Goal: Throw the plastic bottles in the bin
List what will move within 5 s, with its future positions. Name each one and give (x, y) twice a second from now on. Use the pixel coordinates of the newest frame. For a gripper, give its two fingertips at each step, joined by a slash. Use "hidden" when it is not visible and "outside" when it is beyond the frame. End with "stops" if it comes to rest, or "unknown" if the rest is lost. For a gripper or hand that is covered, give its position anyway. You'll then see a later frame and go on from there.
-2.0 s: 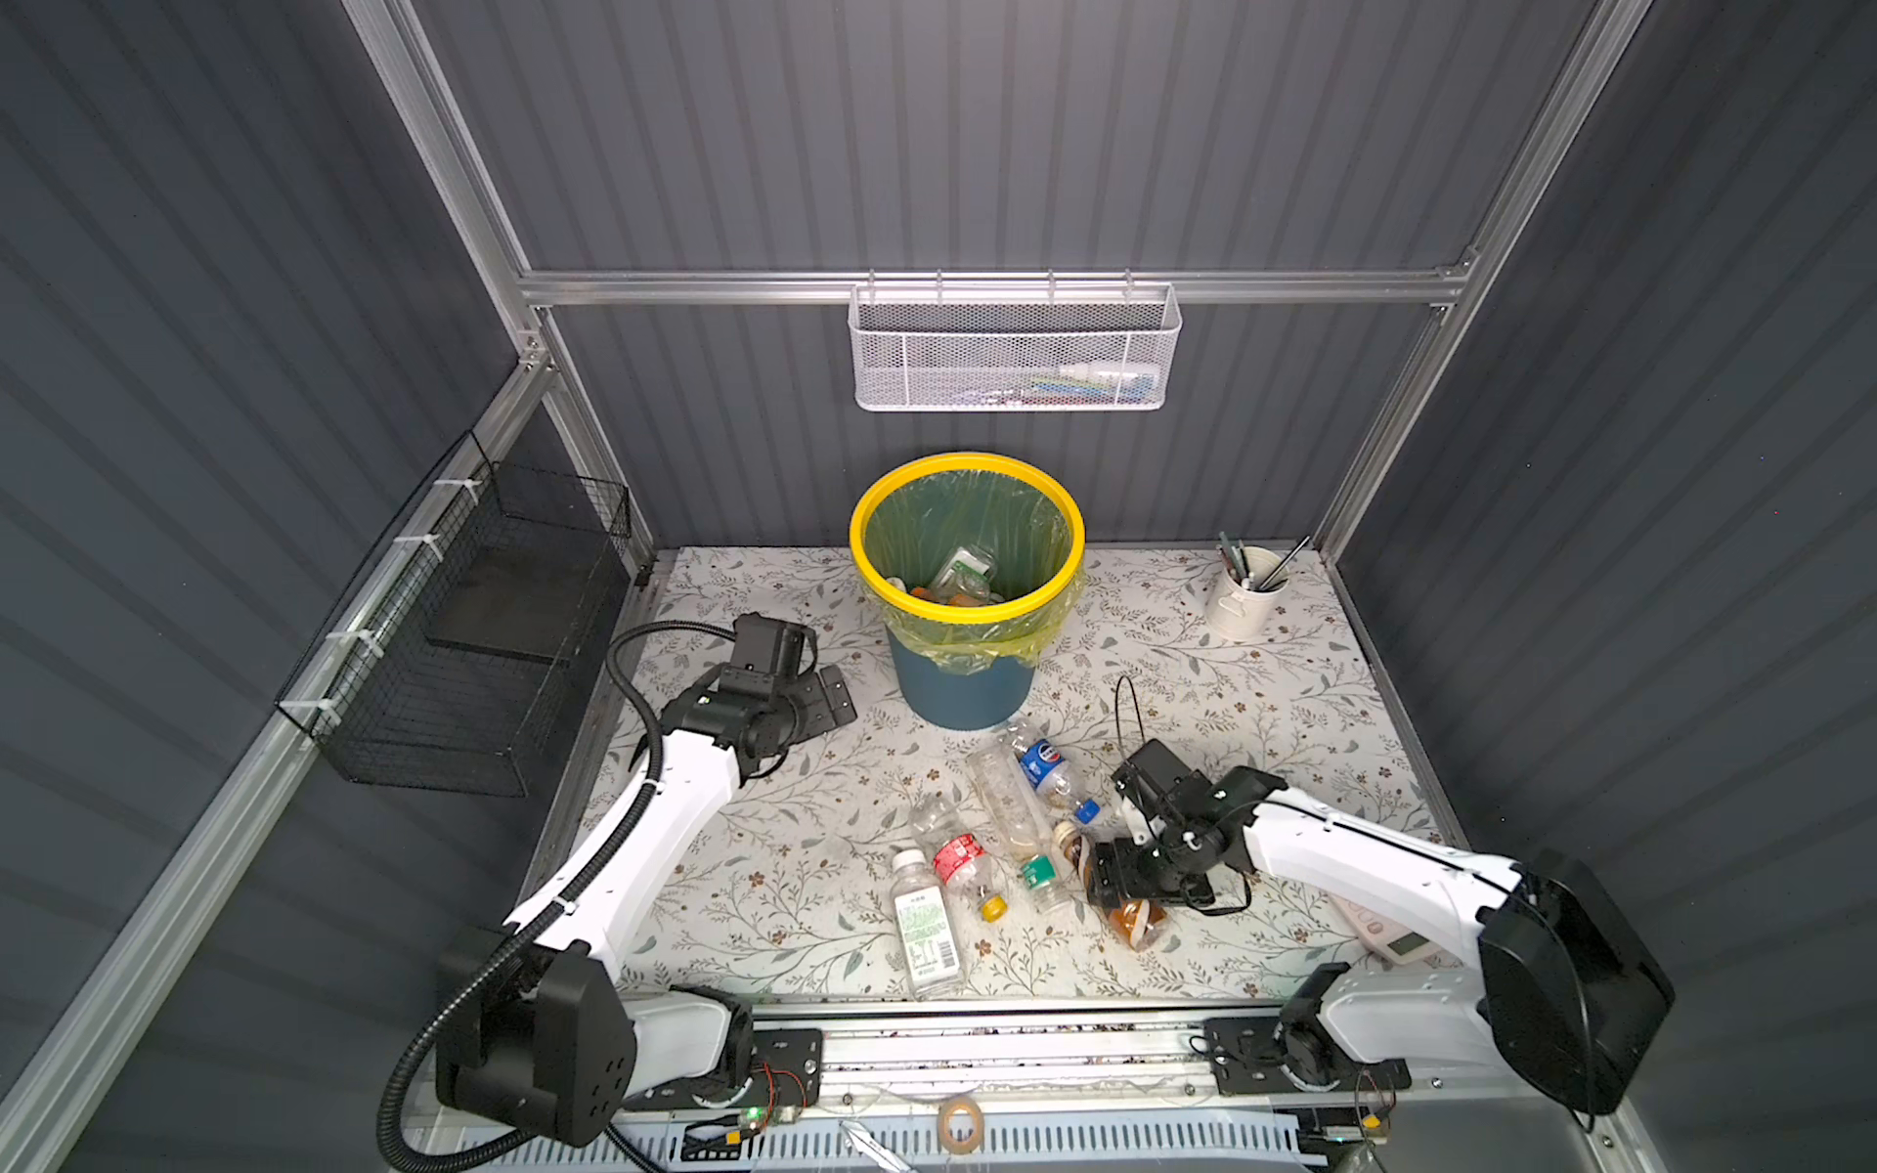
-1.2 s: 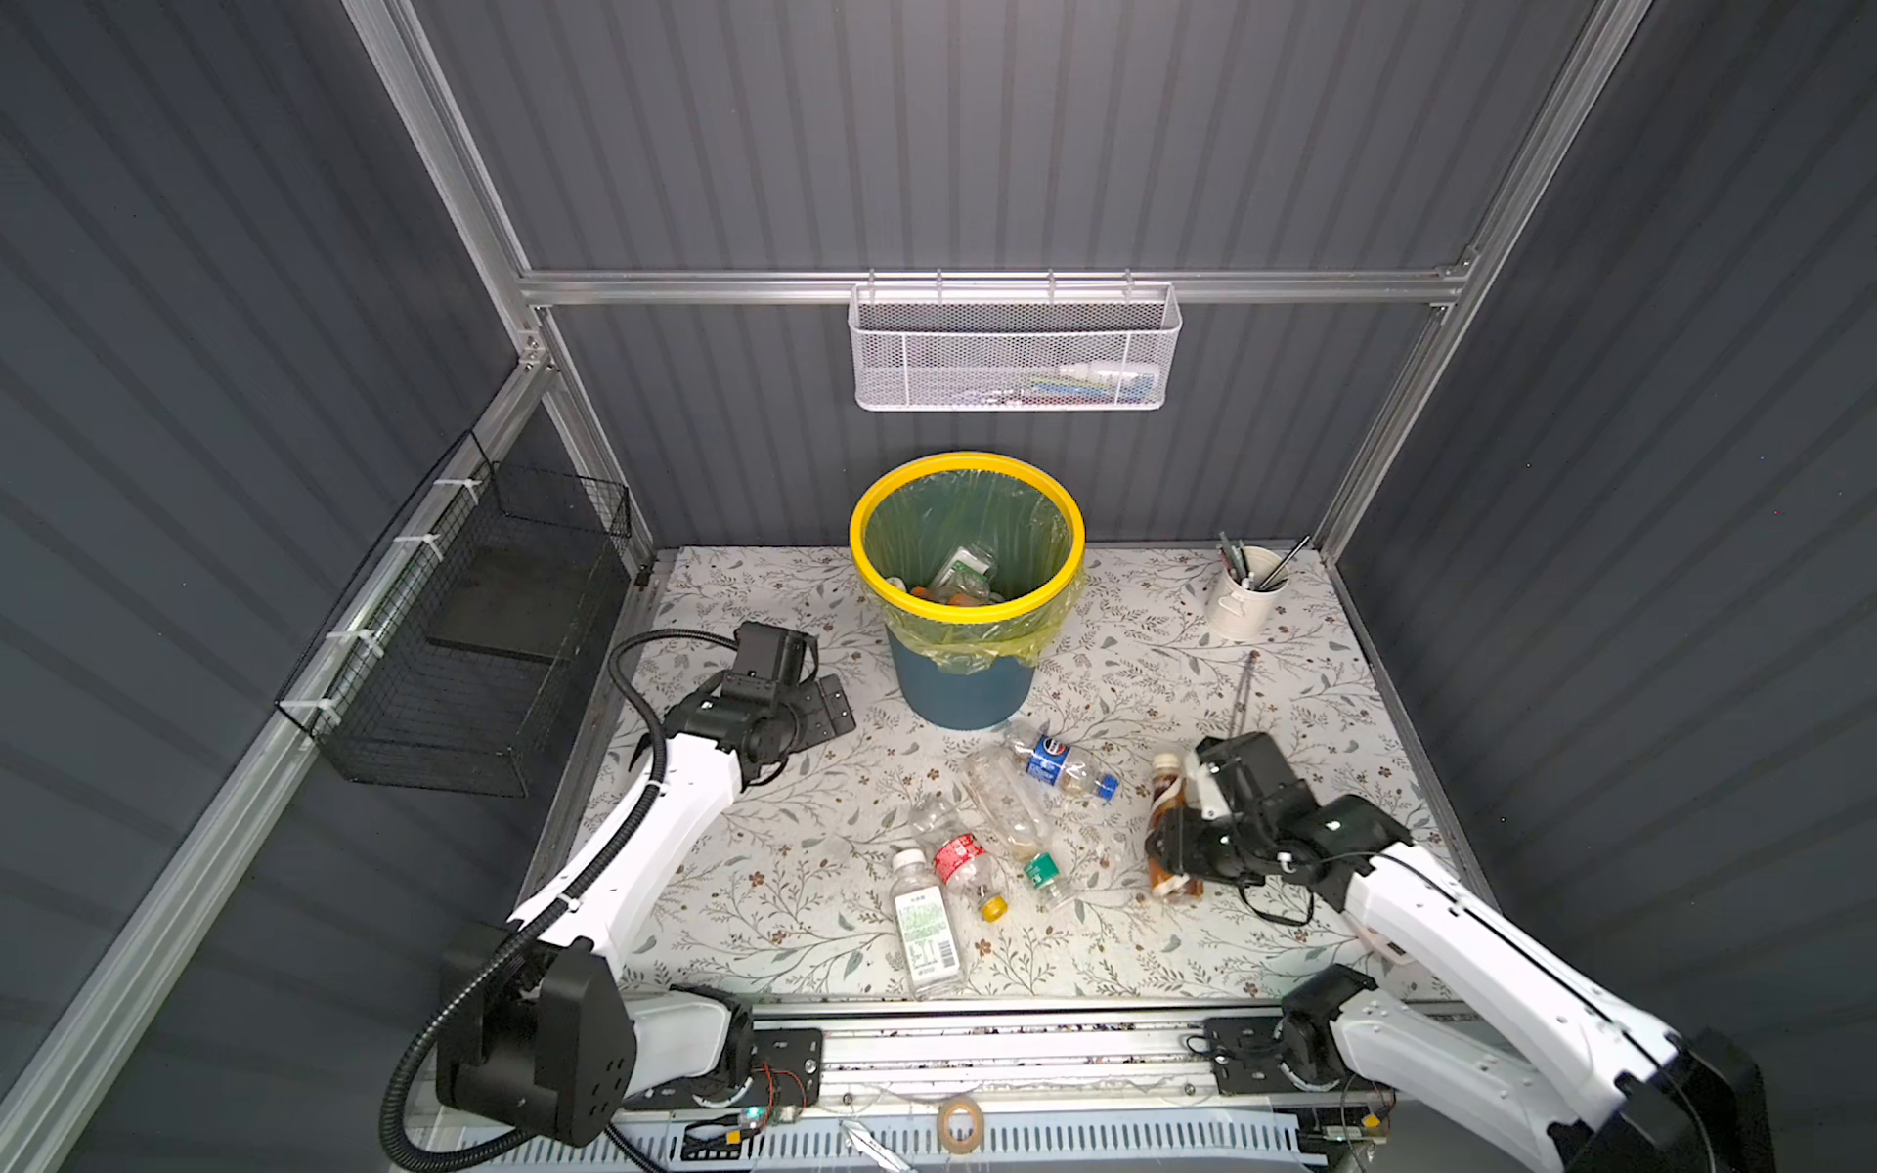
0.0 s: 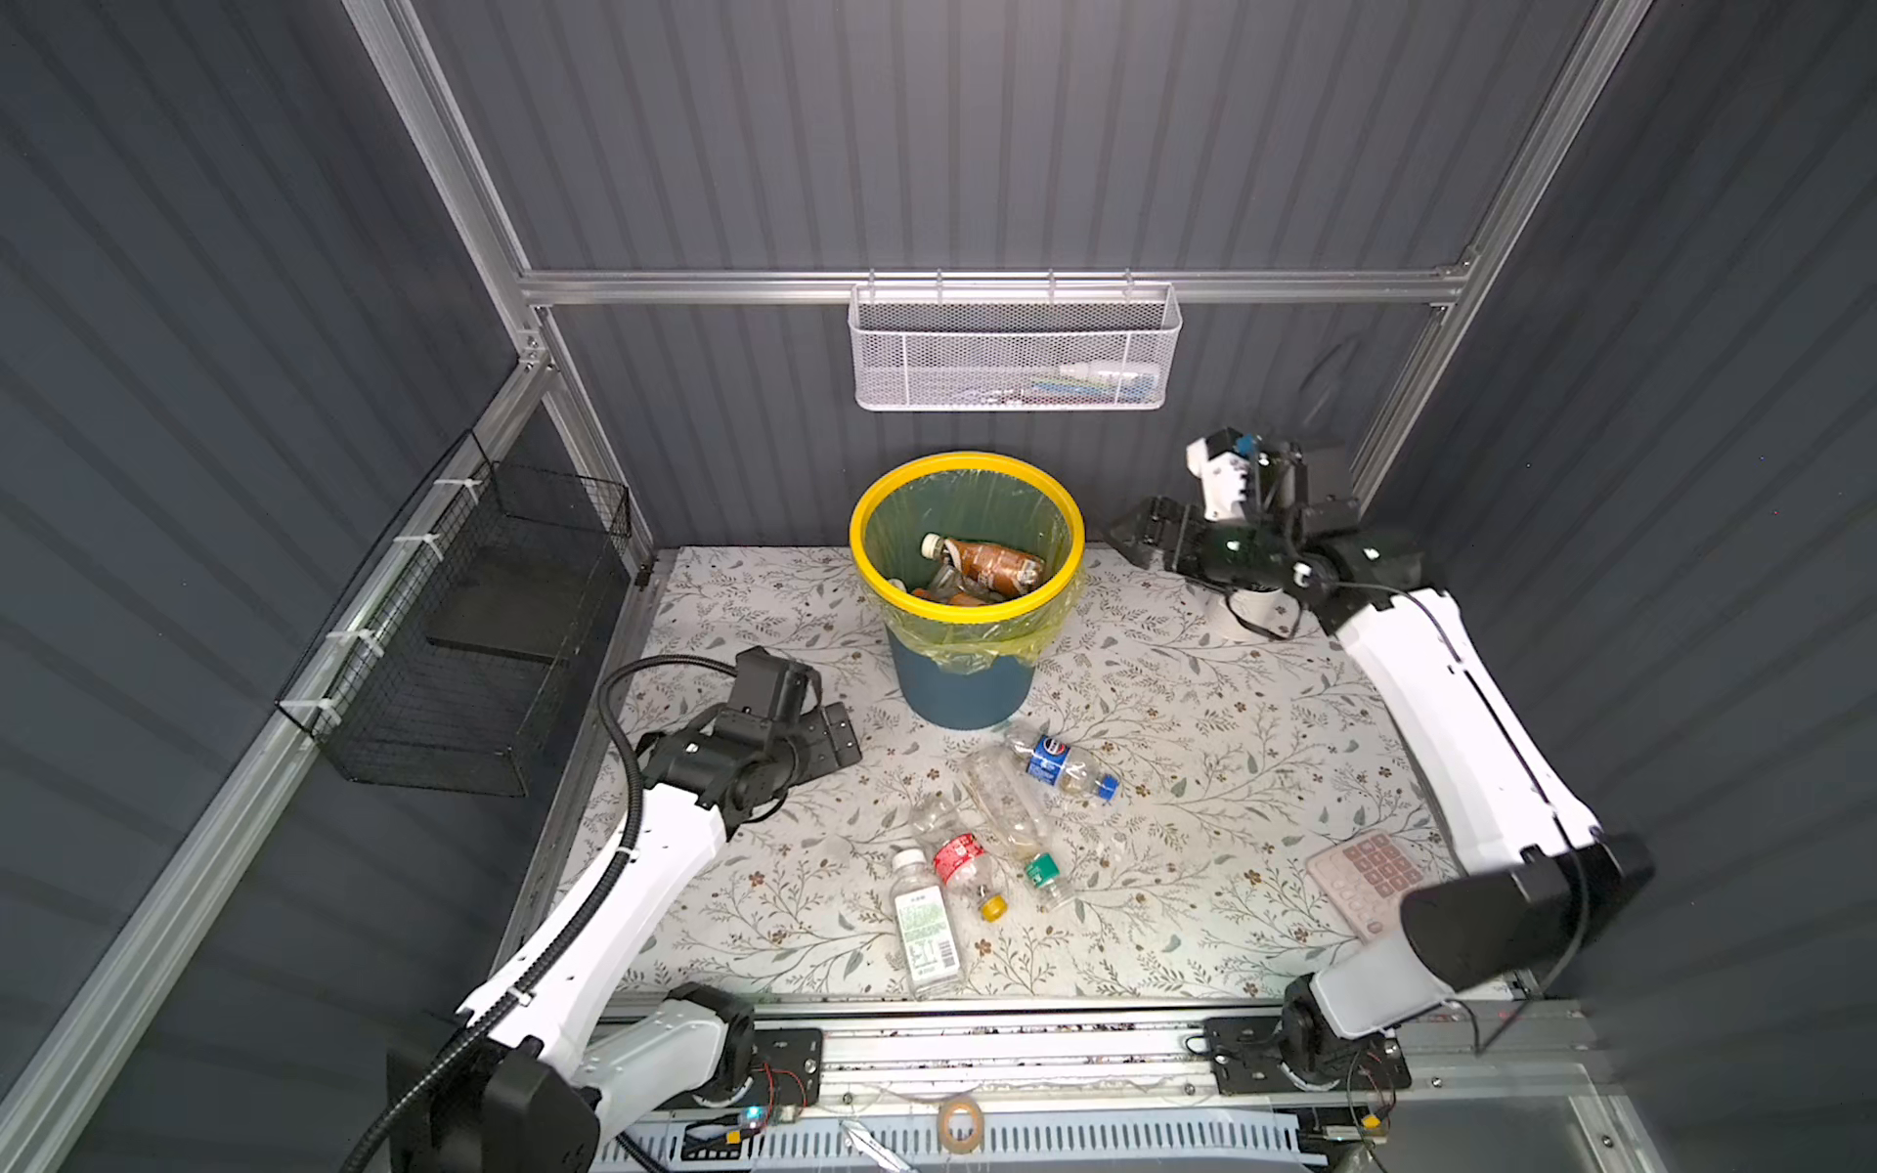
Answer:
clear bottle with white cap: (924, 918) (924, 918) (922, 921) (894, 902) (845, 853) hidden (967, 529) stops
blue-label bottle: (1059, 762) (1059, 762) (1059, 762) (1059, 762) (1059, 762) (1059, 762) (1059, 762) (1059, 762) (1059, 762) (1064, 764) (1121, 715)
left gripper: (845, 707)/(859, 757) (932, 828)/(916, 872) (966, 921)/(898, 936) (930, 910)/(862, 920) (866, 767)/(824, 792) (882, 567)/(867, 608) (943, 522)/(937, 570) (857, 625)/(869, 669) (830, 684)/(844, 729) (826, 695)/(840, 742) (826, 700)/(841, 747)
right gripper: (1109, 540)/(1138, 513) (1171, 653)/(1201, 682) (1181, 678)/(1210, 709) (1187, 687)/(1216, 719) (1194, 686)/(1223, 719) (1204, 681)/(1232, 717) (1210, 687)/(1238, 724) (1148, 708)/(1161, 748) (1075, 729)/(1079, 771) (1064, 740)/(1064, 781) (1120, 715)/(1126, 758)

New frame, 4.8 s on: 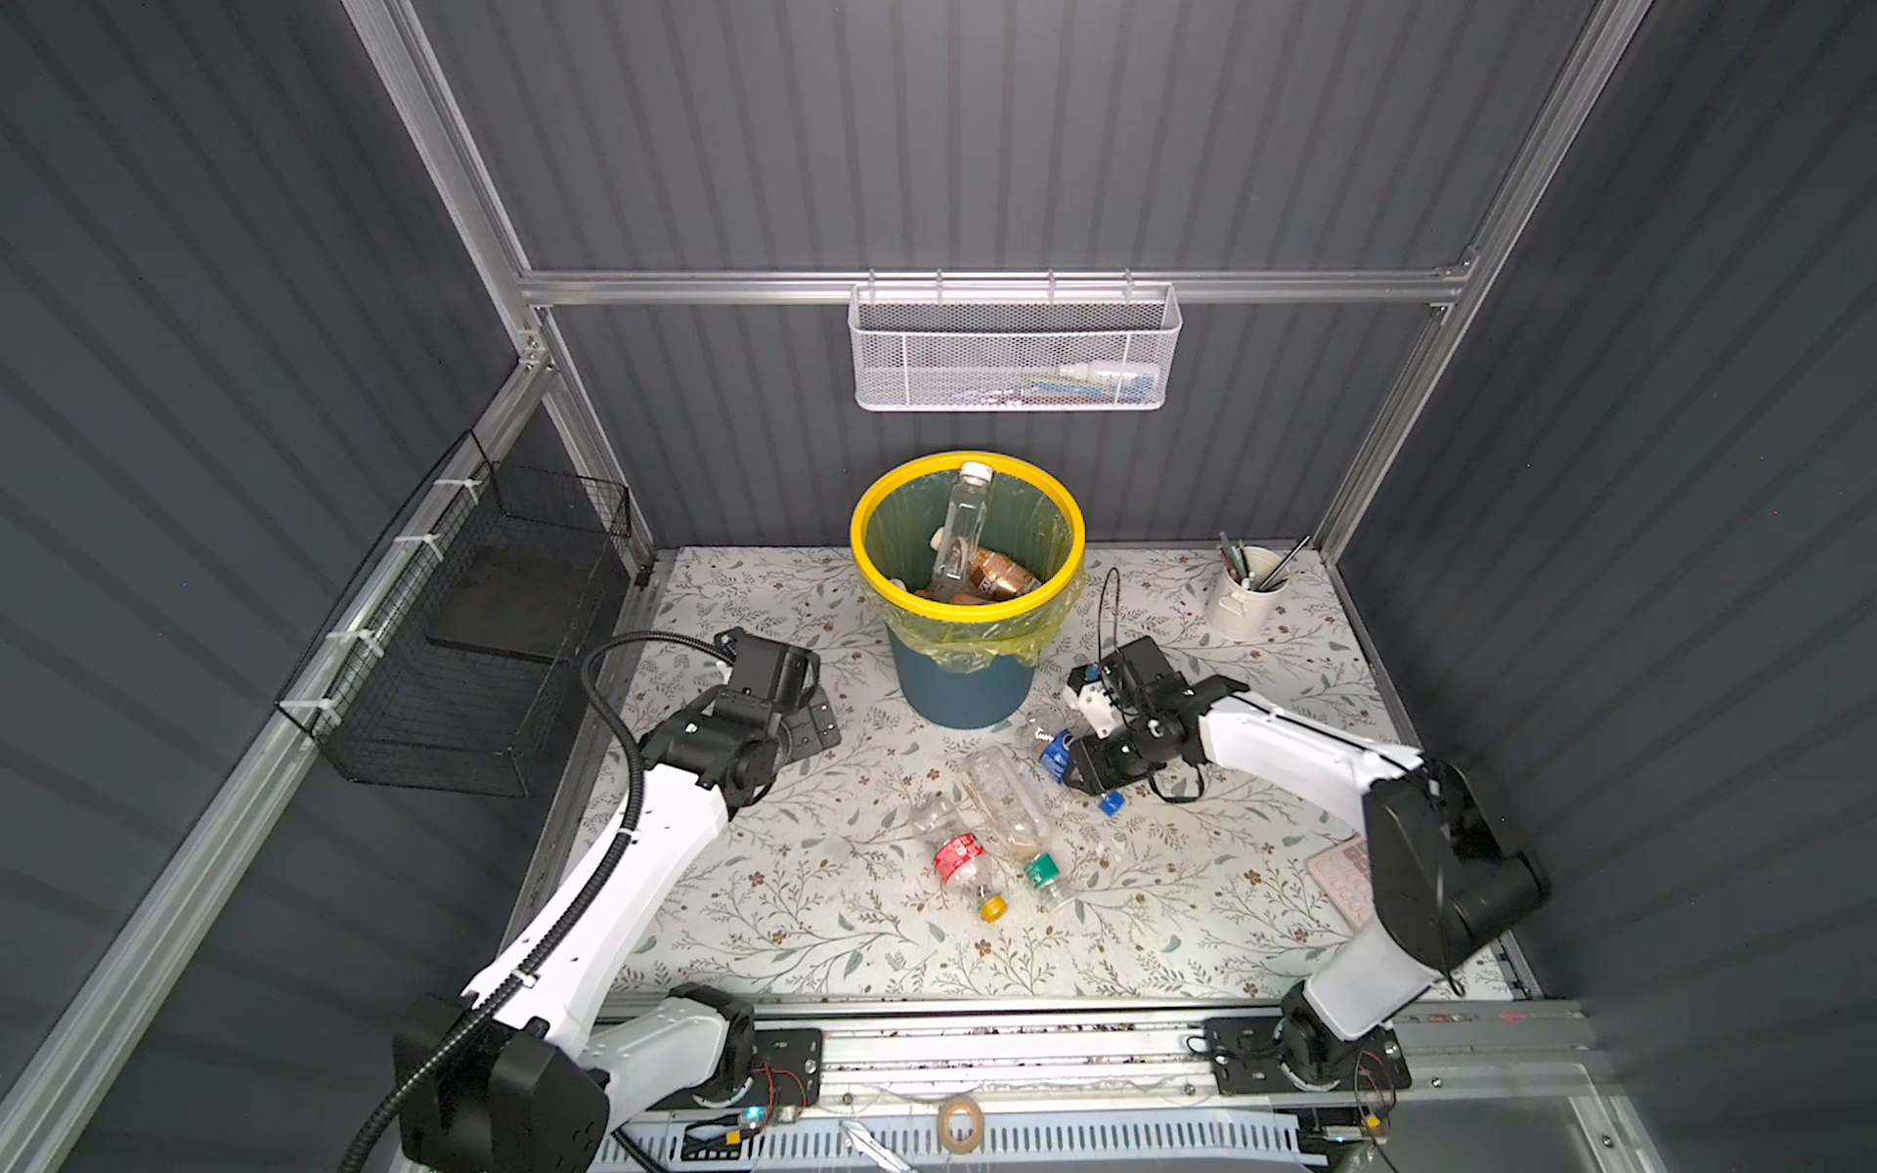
blue-label bottle: (1070, 765) (1223, 616) (1027, 499) (1009, 566) stops
red-label bottle with yellow cap: (956, 856) (956, 856) (956, 856) (956, 856) (956, 856) (948, 874) (922, 859) (838, 681) (897, 504) (921, 575) (921, 575)
left gripper: (824, 695)/(839, 742) (830, 710)/(845, 757) (839, 710)/(853, 757) (886, 736)/(897, 783) (971, 818)/(947, 865) (979, 849)/(924, 875) (949, 838)/(893, 862) (863, 662)/(829, 695) (920, 467)/(897, 508) (898, 535)/(903, 588) (821, 660)/(836, 704)
right gripper: (1076, 745)/(1070, 786) (1208, 657)/(1238, 704) (1038, 493)/(1044, 531) (1179, 595)/(1196, 648) (1200, 689)/(1211, 733) (1200, 689)/(1214, 733) (1200, 689)/(1214, 731) (1200, 684)/(1215, 726) (1200, 681)/(1215, 725) (1159, 701)/(1172, 747) (1030, 748)/(1036, 800)

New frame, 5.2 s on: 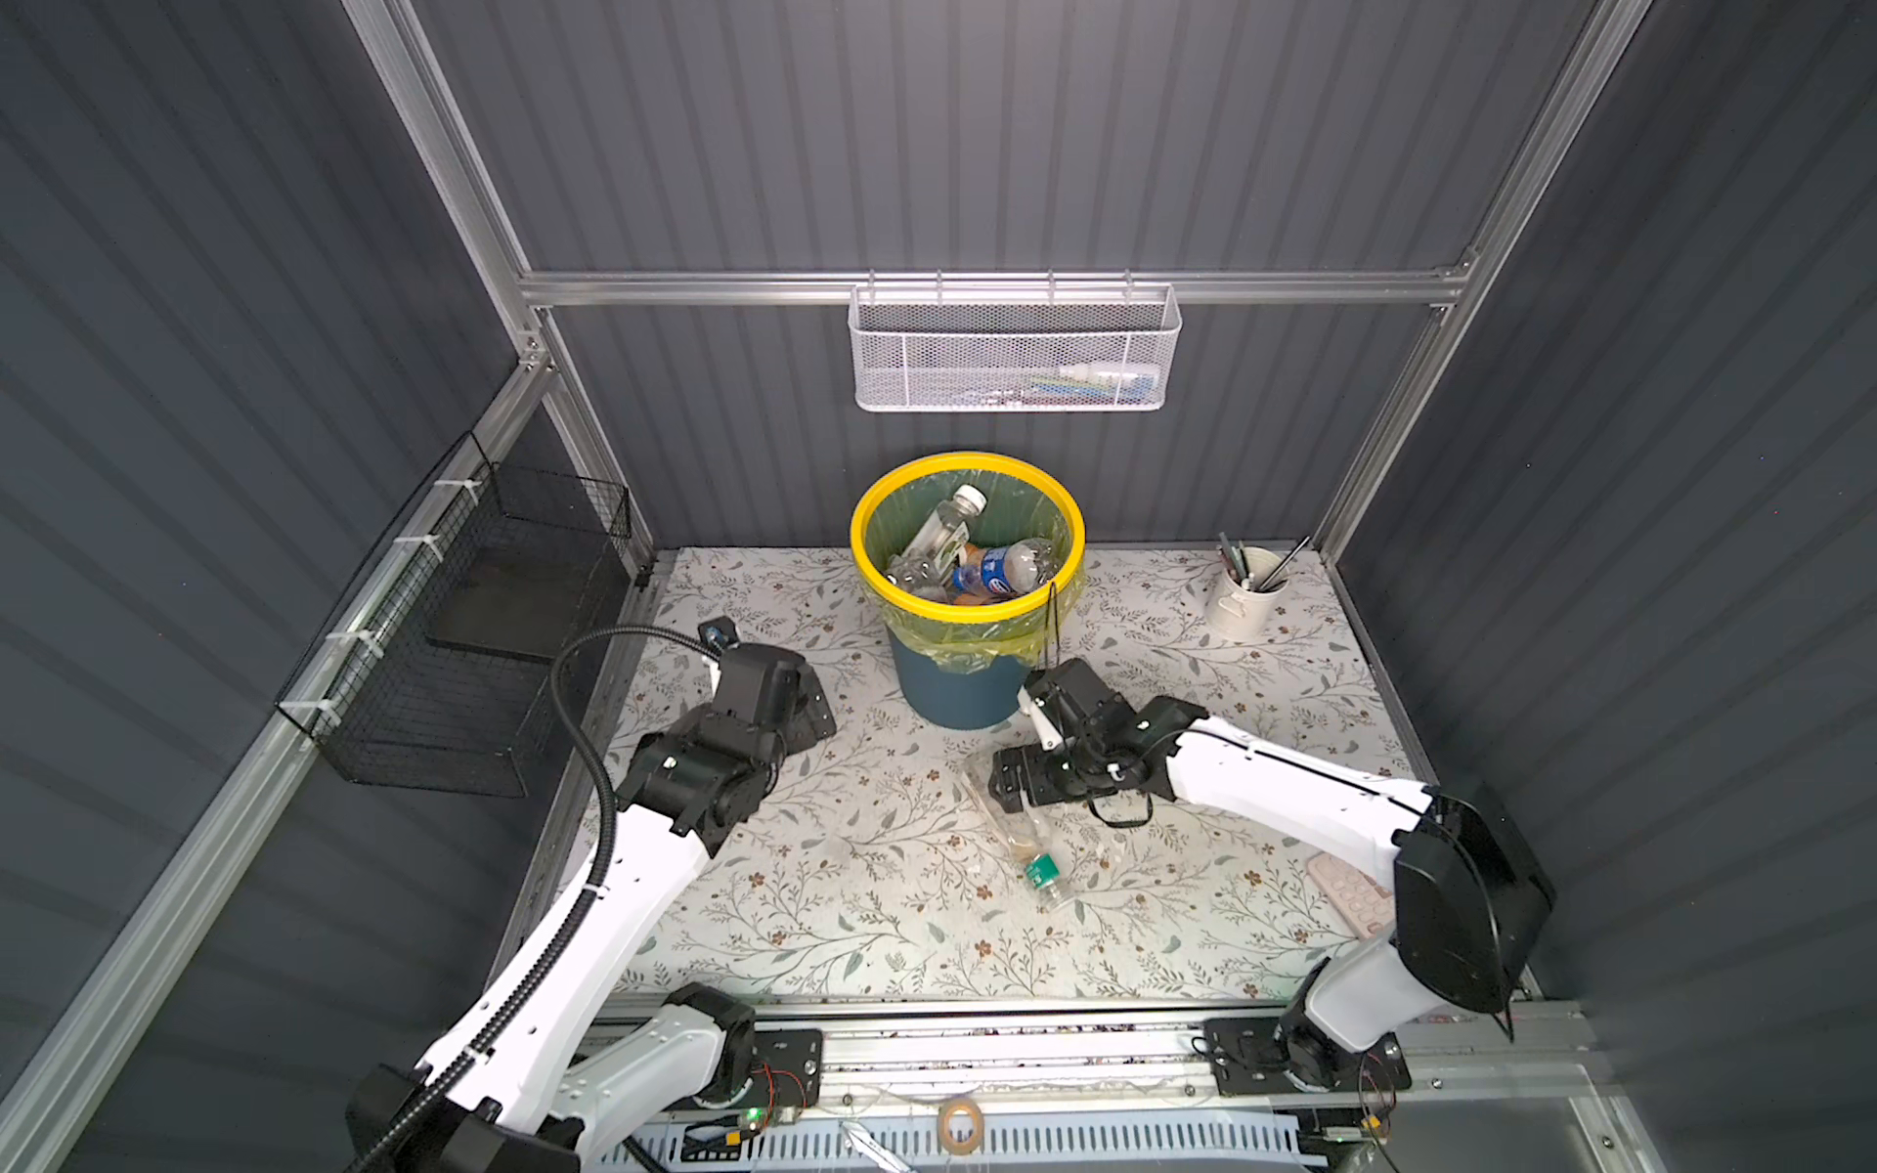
clear bottle with green band: (1015, 818) (1018, 818) (1041, 803) (1083, 655) (1045, 497) (950, 537) stops
left gripper: (818, 689)/(833, 733) (833, 712)/(848, 756) (846, 732)/(861, 776) (853, 736)/(868, 780) (856, 736)/(871, 780) (853, 735)/(868, 780) (844, 732)/(858, 777) (834, 725)/(845, 765) (820, 712)/(832, 749) (788, 716)/(810, 735) (768, 718)/(799, 725)
right gripper: (997, 757)/(1000, 809) (1017, 776)/(1002, 819) (1053, 779)/(1024, 813) (1085, 636)/(1077, 676) (1064, 477)/(1082, 530) (1114, 581)/(1123, 630) (1190, 703)/(1192, 756) (1206, 731)/(1200, 783) (1209, 706)/(1200, 756) (1216, 697)/(1209, 747) (1217, 692)/(1210, 744)

